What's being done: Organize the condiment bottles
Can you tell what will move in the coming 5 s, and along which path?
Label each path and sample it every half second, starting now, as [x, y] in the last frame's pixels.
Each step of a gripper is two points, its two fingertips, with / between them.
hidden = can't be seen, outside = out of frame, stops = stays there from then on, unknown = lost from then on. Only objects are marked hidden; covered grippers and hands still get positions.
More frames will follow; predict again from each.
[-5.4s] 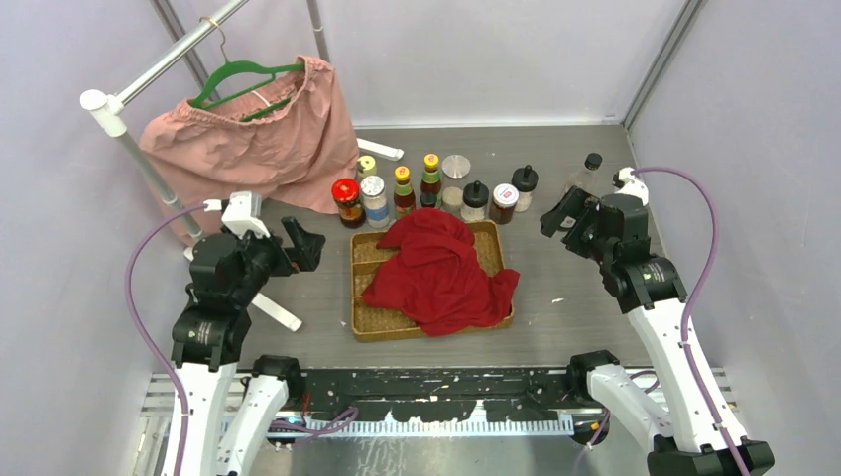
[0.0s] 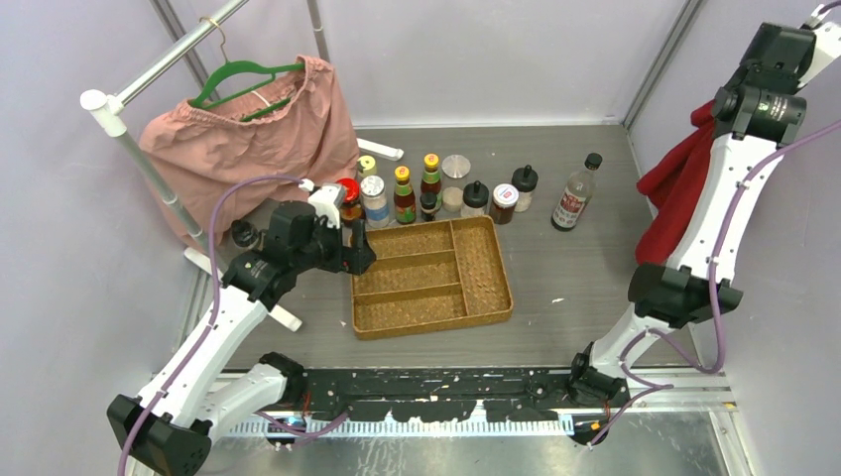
red cloth: [682, 184] [674, 184] [667, 183] [659, 183] [652, 183] [644, 182] [636, 182] [629, 182] stops
robot's left gripper: [341, 249]/[375, 255] [339, 257]/[373, 263] [337, 256]/[372, 260] [335, 250]/[373, 252] [324, 241]/[364, 240] [316, 263]/[356, 257] [326, 269]/[359, 263] [332, 267]/[365, 261] [336, 268]/[369, 262] [347, 270]/[381, 267] [354, 264]/[388, 262]
robot's right gripper: [740, 107]/[743, 109] [672, 124]/[673, 126] [659, 87]/[682, 117] [671, 85]/[704, 117] [592, 143]/[631, 161] [503, 248]/[535, 251] [492, 251]/[520, 251] [491, 264]/[510, 265] [503, 267]/[508, 267] [514, 270]/[519, 271] [513, 269]/[521, 270]

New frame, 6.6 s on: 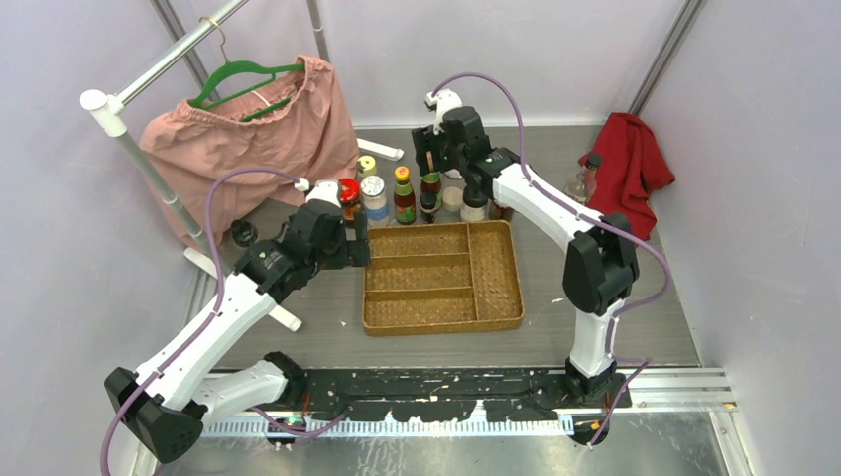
yellow-capped sauce bottle: [431, 180] [431, 180] [432, 180] [432, 179] [434, 172] [444, 158] [454, 144] [462, 177] [465, 220] [452, 224] [448, 225]
robot's right gripper: [417, 159]/[445, 149] [414, 151]/[439, 142] [421, 165]/[440, 159] [423, 165]/[436, 160] [421, 153]/[435, 148] [421, 139]/[435, 133] [442, 114]/[459, 107] [458, 167]/[474, 160] [456, 196]/[471, 190] [438, 197]/[453, 191] [437, 201]/[451, 195]

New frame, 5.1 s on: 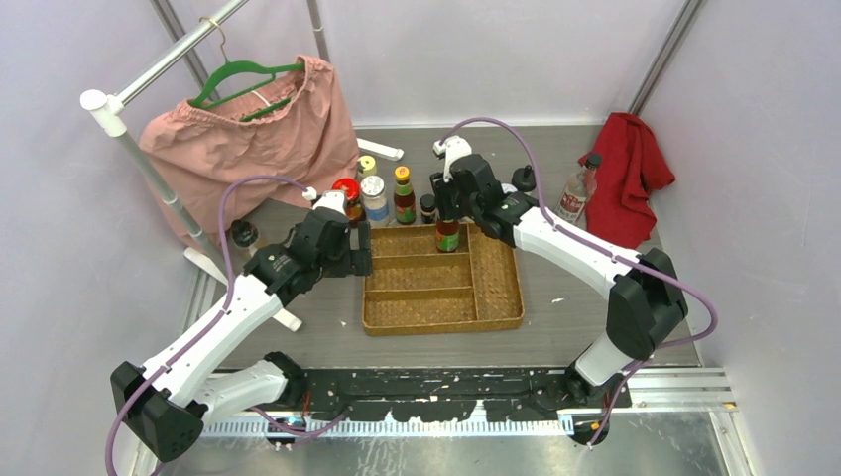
silver-lidded glass jar: hidden hidden hidden [457, 180] [457, 180] [457, 180] [461, 169] [475, 159] [507, 159] [499, 207] [491, 225]
robot's right gripper: [437, 202]/[451, 197] [434, 204]/[454, 196] [432, 181]/[467, 169] [448, 131]/[486, 123] [441, 155]/[476, 148] [444, 174]/[471, 168] [444, 173]/[471, 167] [459, 132]/[490, 125] [499, 148]/[536, 143] [492, 218]/[524, 213] [476, 220]/[506, 215]

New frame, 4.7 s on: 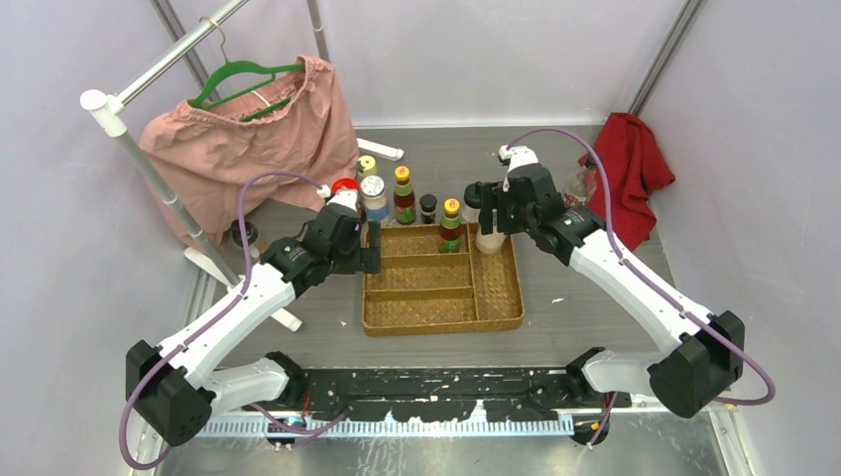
robot's left gripper: [338, 258]/[378, 259] [339, 259]/[378, 260] [340, 258]/[380, 260] [373, 197]/[408, 202] [390, 183]/[423, 192] [388, 163]/[414, 168] [394, 168]/[413, 171] [397, 171]/[410, 174] [393, 172]/[406, 175] [395, 154]/[409, 157] [396, 168]/[409, 172]
robot's right gripper: [482, 218]/[513, 212] [474, 223]/[504, 218] [471, 222]/[509, 216] [491, 207]/[533, 202] [495, 210]/[538, 205] [494, 211]/[537, 205] [494, 215]/[536, 209] stops

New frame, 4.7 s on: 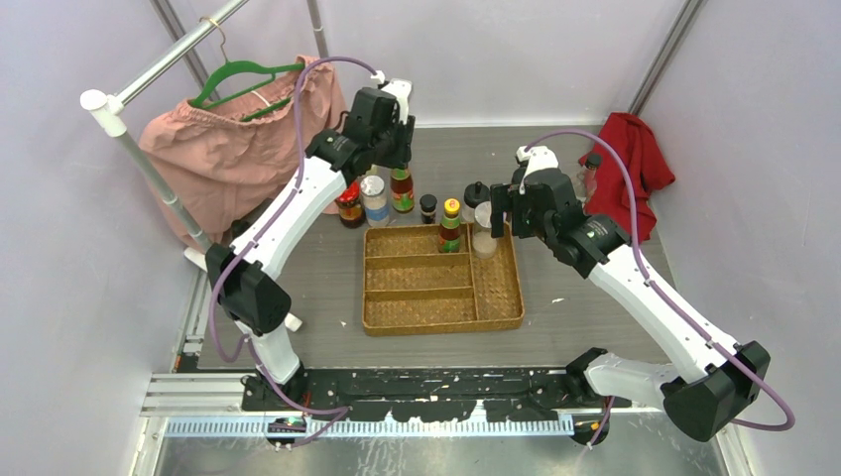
yellow-capped sauce bottle: [401, 183] [402, 200] [403, 218] [412, 225] stops
robot's left gripper: [395, 152]/[409, 156] [392, 179]/[406, 183] [395, 190]/[409, 194] [409, 194]/[422, 199] [410, 203]/[423, 207] [411, 204]/[424, 208] [401, 193]/[432, 203] [341, 162]/[375, 164] [353, 179]/[384, 181] [361, 184]/[390, 187] [365, 184]/[393, 188]

